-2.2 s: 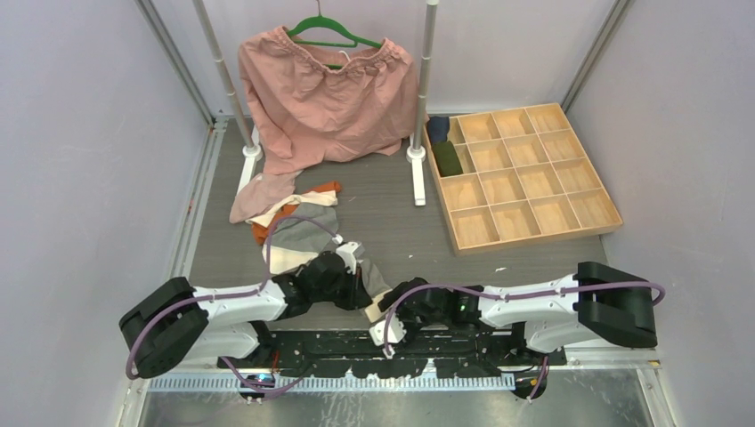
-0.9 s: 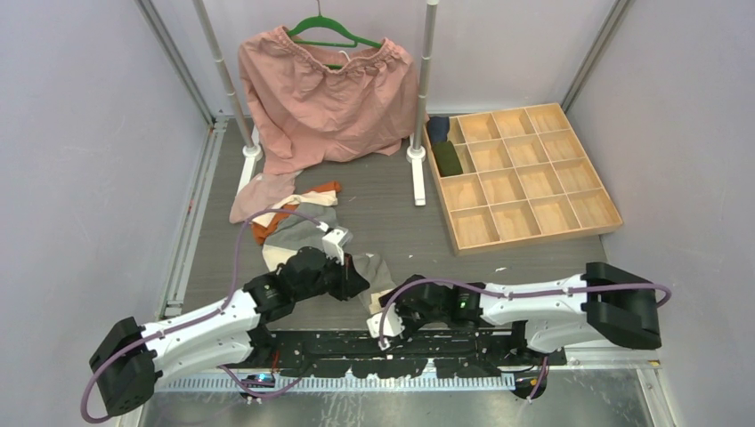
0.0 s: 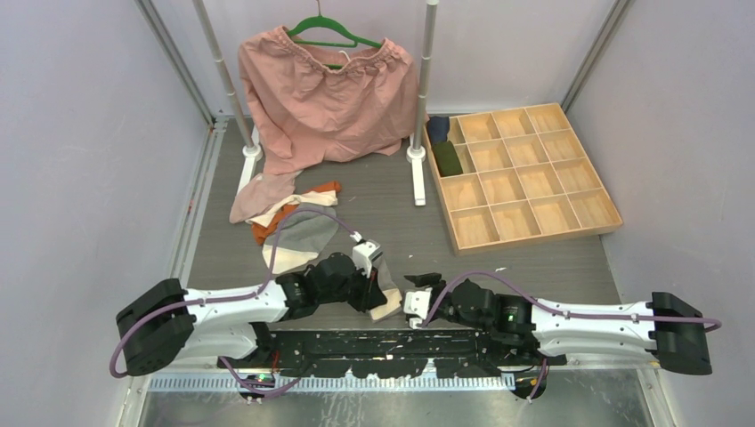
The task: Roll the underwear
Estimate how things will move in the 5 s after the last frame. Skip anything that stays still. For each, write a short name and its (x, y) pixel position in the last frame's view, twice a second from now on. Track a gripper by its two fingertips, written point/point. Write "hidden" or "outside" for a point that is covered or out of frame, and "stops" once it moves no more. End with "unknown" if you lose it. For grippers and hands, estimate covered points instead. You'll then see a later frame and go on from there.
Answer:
robot's left gripper: (386, 299)/(387, 299) (385, 299)/(385, 299) (382, 299)/(383, 300) (387, 297)/(388, 298) (386, 294)/(386, 295) (388, 292)/(389, 293) (384, 292)/(384, 292) (352, 280)/(354, 280) (333, 281)/(335, 281) (336, 283)/(337, 283) (351, 290)/(352, 291)
robot's right gripper: (400, 301)/(404, 277) (402, 303)/(405, 278) (403, 313)/(400, 286) (408, 321)/(399, 297) (400, 318)/(391, 297) (395, 311)/(388, 295) (390, 303)/(389, 301) (391, 317)/(390, 313) (380, 319)/(380, 315) (369, 314)/(371, 311) (368, 305)/(370, 303)

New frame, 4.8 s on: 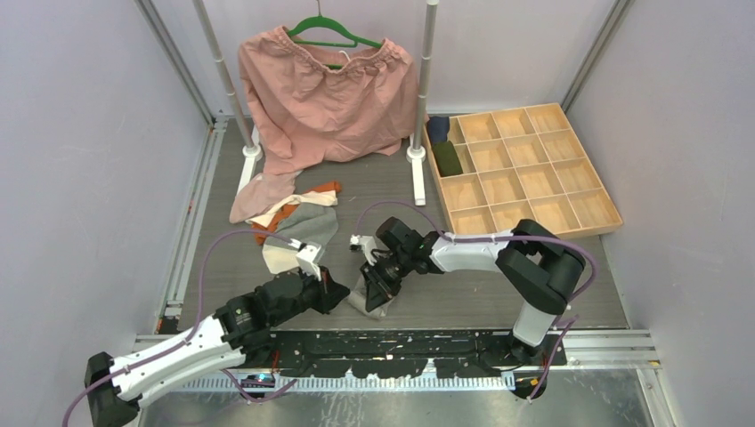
grey underwear with cream waistband: (372, 293) (376, 288) (377, 286) (379, 284) stops
robot's left gripper: (348, 289)/(349, 290) (358, 288)/(358, 288) (365, 284)/(365, 284) (370, 281)/(370, 281) (371, 278)/(372, 279) (370, 279)/(371, 279) (371, 278)/(371, 278) (373, 275)/(374, 276) stops
robot's right gripper: (368, 308)/(369, 306) (371, 300)/(372, 299) (374, 297)/(377, 294) (377, 294)/(381, 290) (378, 292)/(385, 286) (389, 277)/(397, 271) (382, 280)/(383, 280) (398, 285)/(399, 285) (415, 240)/(429, 234) (379, 293)/(391, 273) (377, 300)/(381, 281)

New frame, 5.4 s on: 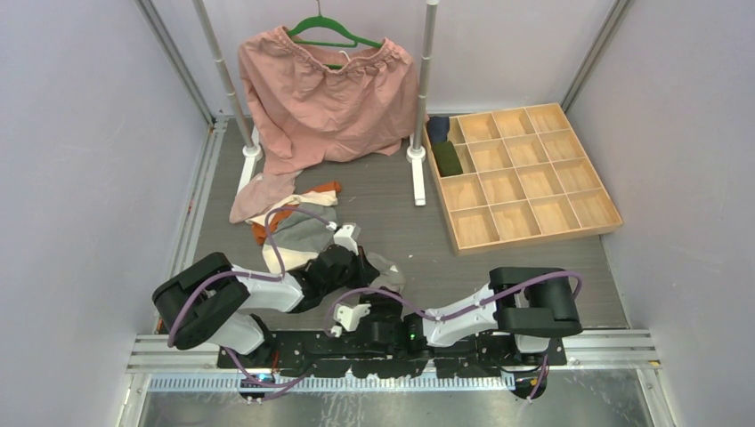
robot's left gripper: (377, 273)/(378, 273) (368, 278)/(368, 278) (352, 284)/(353, 284) (357, 286)/(357, 286) (367, 289)/(367, 289) (374, 283)/(374, 283) (381, 278)/(382, 279) stops
robot's right gripper: (379, 297)/(381, 286) (378, 299)/(378, 296) (377, 304)/(378, 300) (376, 304)/(378, 302) (382, 297)/(383, 296) (386, 294)/(388, 293) (393, 290)/(406, 285) (392, 266)/(414, 255) (383, 282)/(397, 263) (383, 287)/(391, 270) (384, 286)/(387, 281)

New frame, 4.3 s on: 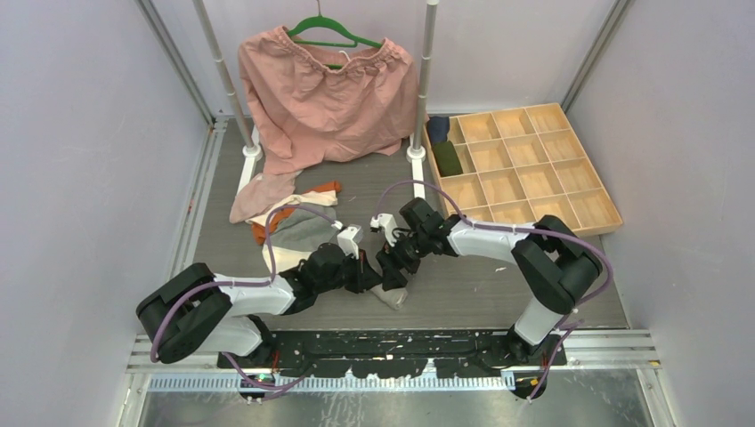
grey underwear with cream waistband: (387, 288) (387, 288) (387, 288) (418, 221) (451, 175) (466, 175) (455, 183) stops
robot's left gripper: (381, 278)/(382, 278) (381, 278)/(381, 278) (376, 275)/(378, 275) (351, 260)/(364, 262) (347, 275)/(362, 277) stops
robot's right gripper: (384, 288)/(392, 270) (384, 288)/(388, 278) (386, 284)/(387, 282) (395, 244)/(398, 242) (465, 170)/(471, 169) (466, 173)/(470, 171) (455, 184)/(458, 183) (453, 181)/(456, 180) (455, 185)/(460, 183) (456, 189)/(471, 184) (466, 169)/(485, 165)

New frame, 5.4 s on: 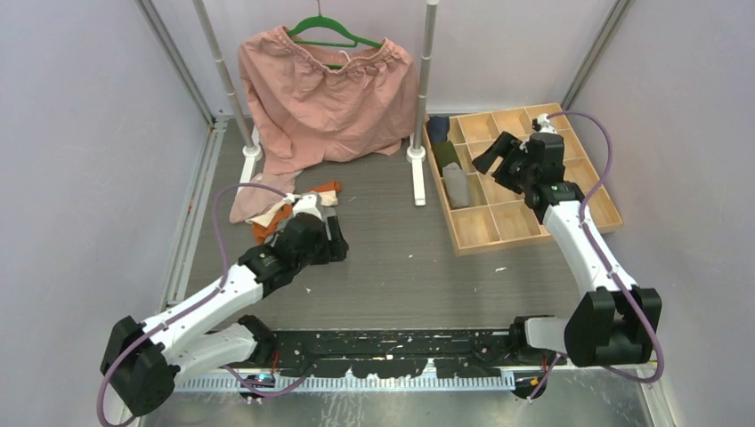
grey underwear with cream waistband: (300, 238) (300, 238) (300, 238) (301, 239) (303, 241) (326, 249) (353, 259) (372, 267) (359, 265) (357, 259) (390, 255)
robot's left gripper: (323, 247)/(347, 245) (281, 239)/(317, 232) (298, 248)/(323, 245) (303, 252)/(325, 248) (315, 246)/(320, 245) (336, 251)/(336, 251) (381, 267)/(382, 267) (404, 258)/(405, 258) (342, 244)/(343, 244) (329, 240)/(330, 240) (400, 231)/(401, 231)
robot's right gripper: (474, 162)/(497, 175) (480, 194)/(509, 214) (479, 216)/(509, 233) (473, 221)/(501, 236) (471, 219)/(499, 233) (470, 218)/(497, 232) (474, 215)/(499, 229) (472, 216)/(496, 230) (469, 219)/(492, 232) stops

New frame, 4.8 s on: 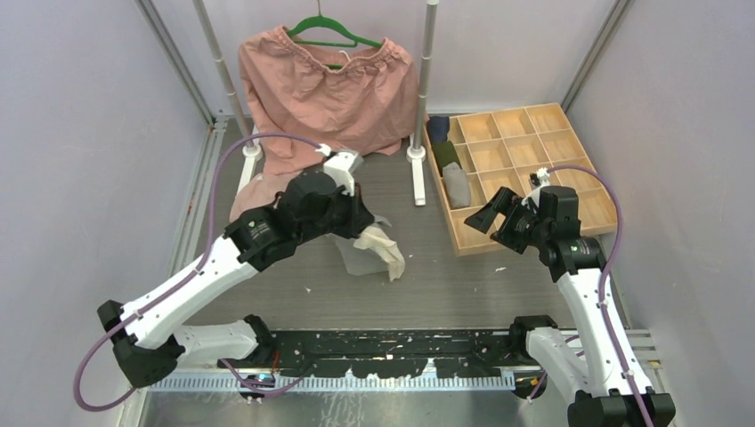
grey underwear with cream waistband: (369, 248) (433, 269) (389, 271) (363, 272) stops
pale pink underwear: (263, 197) (263, 197) (263, 197) (263, 197) (263, 197) (266, 196) (272, 191) (291, 168) (336, 172) (356, 187) (359, 198)
robot's left gripper: (373, 218)/(374, 219) (423, 227)/(424, 227) (320, 240)/(337, 240) (294, 227)/(325, 222) (231, 204)/(254, 185) (247, 216)/(263, 201) (256, 200)/(256, 199) (277, 159)/(278, 158) (344, 172)/(344, 173) (341, 184)/(341, 185) (338, 191)/(338, 192)
robot's right gripper: (467, 221)/(490, 235) (467, 221)/(491, 235) (466, 221)/(490, 235) (464, 227)/(490, 240) (443, 242)/(470, 248) (441, 242)/(468, 247) (443, 242)/(470, 248) (440, 241)/(467, 247) (435, 244)/(461, 248) (401, 265)/(430, 264) (395, 262)/(412, 261)

